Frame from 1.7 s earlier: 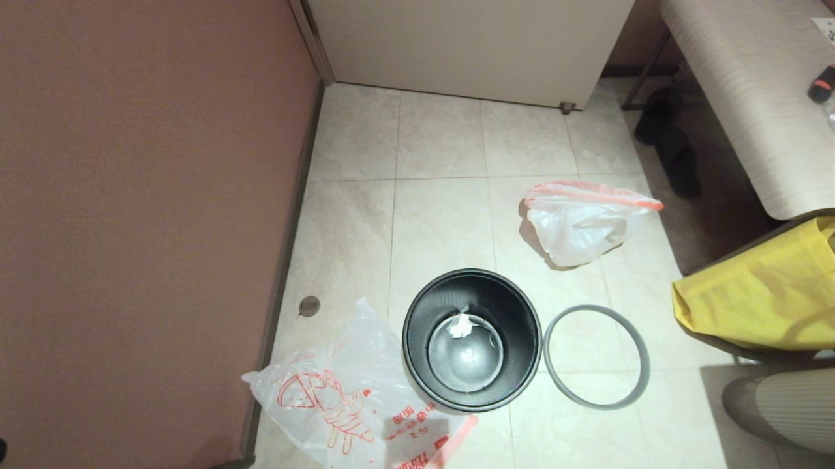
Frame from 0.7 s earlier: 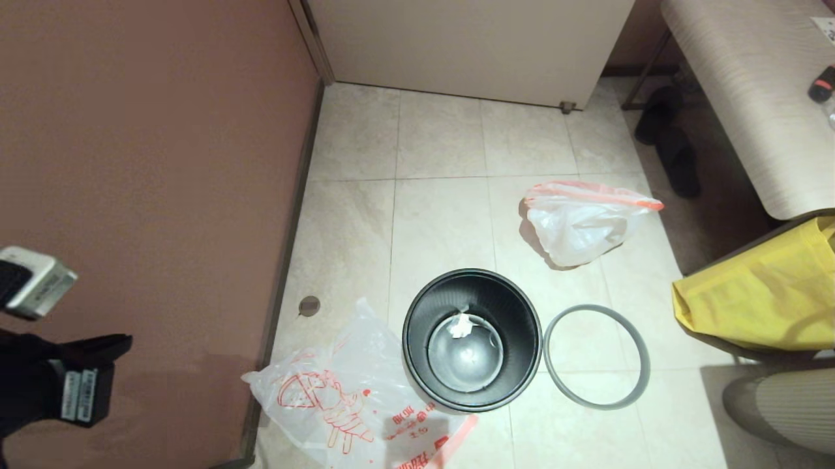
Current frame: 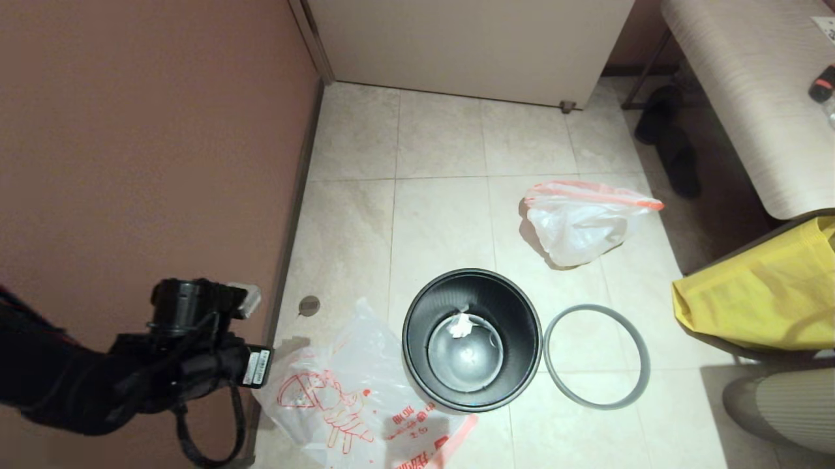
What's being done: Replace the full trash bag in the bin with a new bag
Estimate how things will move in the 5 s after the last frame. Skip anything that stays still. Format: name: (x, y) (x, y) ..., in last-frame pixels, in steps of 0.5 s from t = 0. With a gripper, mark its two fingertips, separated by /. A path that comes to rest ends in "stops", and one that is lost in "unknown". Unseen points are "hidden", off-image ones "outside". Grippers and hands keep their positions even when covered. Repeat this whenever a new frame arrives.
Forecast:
white plastic bag with red print: (355, 400) (355, 401) (355, 401) (350, 410) (350, 410) (350, 412) (348, 418) (348, 424) (352, 427) (353, 422) (355, 419)
robot's left gripper: (254, 353)/(255, 354) (314, 363)/(315, 363) (333, 365)/(334, 366) (338, 383)/(339, 383) (323, 386)/(354, 385) (315, 391)/(356, 388) (317, 392)/(360, 390) (323, 403)/(349, 404) (336, 405)/(337, 405) (342, 390)/(343, 389) (326, 401)/(352, 395)

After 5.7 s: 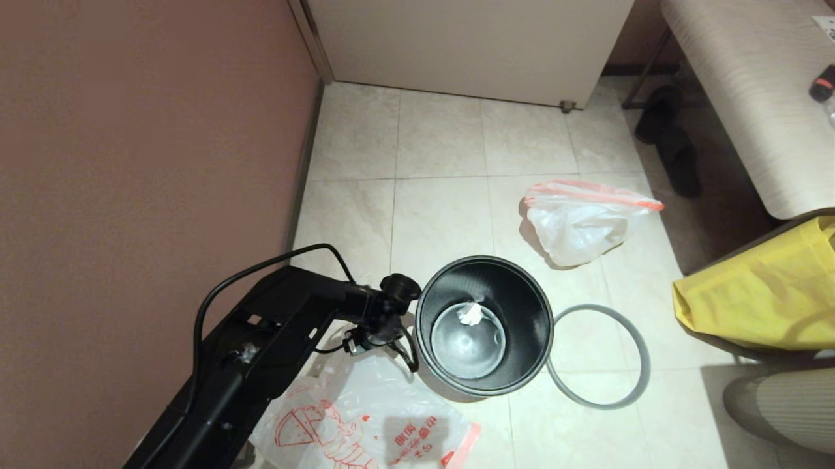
white plastic bag with red print: (359, 416) (356, 416) (355, 417) (354, 418) (352, 421) (348, 424) (336, 427) (292, 405) (308, 366) (362, 336) (421, 354)
robot's left gripper: (348, 346)/(386, 334) (338, 353)/(378, 341) (325, 356)/(368, 346) (319, 356)/(361, 346) (323, 365)/(357, 359) (339, 366)/(340, 366) (323, 374)/(324, 373) (280, 366)/(282, 366) (267, 310)/(268, 310) (339, 239)/(341, 240) (472, 273)/(473, 274)

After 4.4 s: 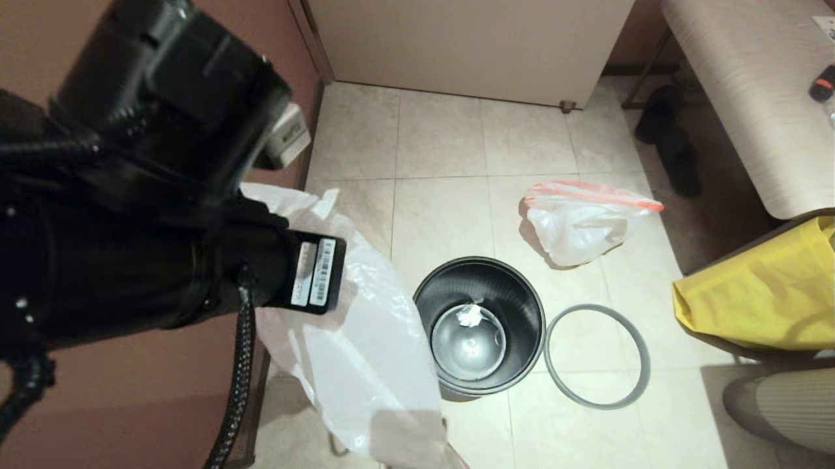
white plastic bag with red print: (350, 332) (409, 351) (440, 341) (438, 342) (433, 349) (430, 350) (428, 343) (426, 340) (429, 337) (431, 336) (421, 349)
black round trash bin: (476, 327) (476, 327) (476, 327) (476, 327) (470, 328) (464, 327) (462, 326) (462, 326) (462, 326) (461, 326) (451, 336)
robot's left gripper: (316, 257)/(318, 258) (449, 257)/(451, 258) (514, 331)/(515, 332) (499, 318)/(500, 319) (470, 318)/(470, 318) (461, 326)/(462, 326) (476, 324)/(477, 325) (480, 319)/(481, 320) (482, 324)/(483, 324) (487, 316)/(488, 316) (446, 343)/(447, 343)

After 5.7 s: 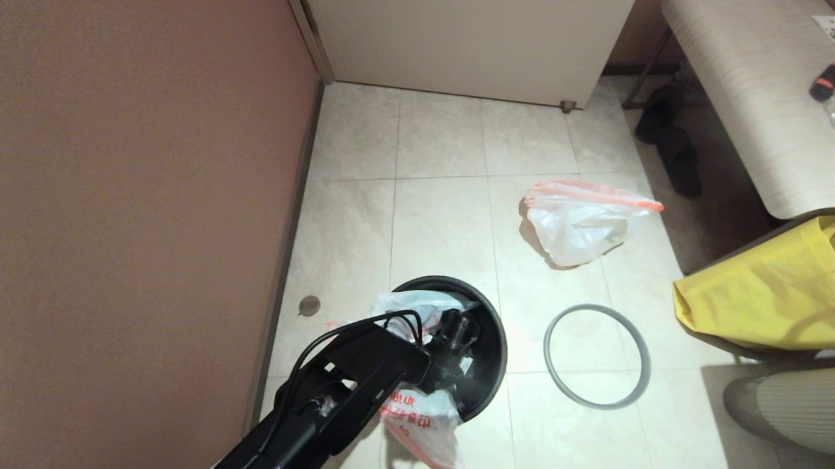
white plastic bag with red print: (408, 366) (420, 357) stops
black round trash bin: (438, 349) (455, 329) stops
robot's left gripper: (447, 349)/(448, 349) (460, 335)/(481, 346) (458, 327)/(495, 343) (456, 309)/(503, 325) (452, 329)/(462, 331) (378, 337)/(379, 337) (249, 284)/(250, 284) (119, 282)/(121, 281) (38, 341)/(40, 340) (10, 434)/(11, 433) outside

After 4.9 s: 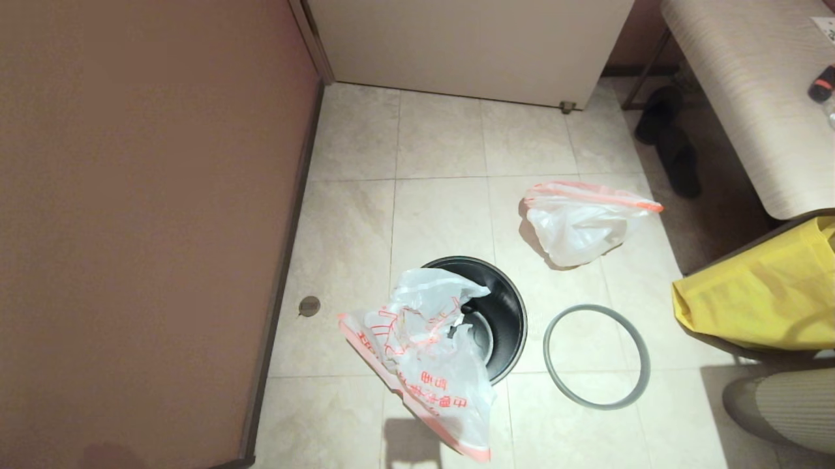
robot's right gripper: outside outside outside outside outside (747, 320)/(749, 320) (616, 322)/(618, 322) (561, 329)/(585, 326) (522, 332)/(565, 326) (511, 340)/(555, 333) (517, 334)/(525, 332)

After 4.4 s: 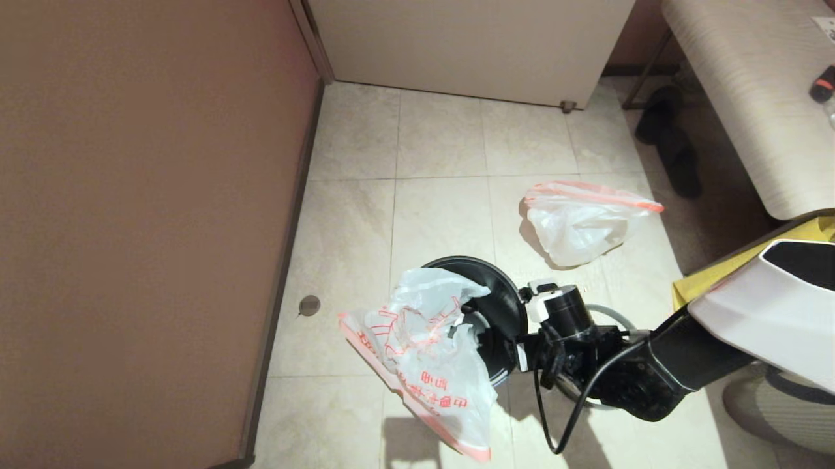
white plastic bag with red print: (423, 356) (426, 358) (445, 365) (443, 365) (418, 355) (403, 340) (407, 322) (414, 319) (417, 337) (419, 350) (419, 350)
black round trash bin: (458, 324) (459, 327) (459, 328) (455, 322) (441, 312) (430, 299) (432, 284) (438, 285) (443, 302) (447, 317) (447, 317)
robot's right gripper: (510, 340)/(559, 332) (514, 339)/(531, 335) (509, 312)/(514, 309) (501, 285)/(506, 282) (487, 295)/(493, 293) (473, 275)/(478, 275) (474, 260)/(480, 260) (487, 262)/(492, 262) (470, 290)/(496, 288) (486, 309)/(530, 305) (509, 394)/(559, 376)

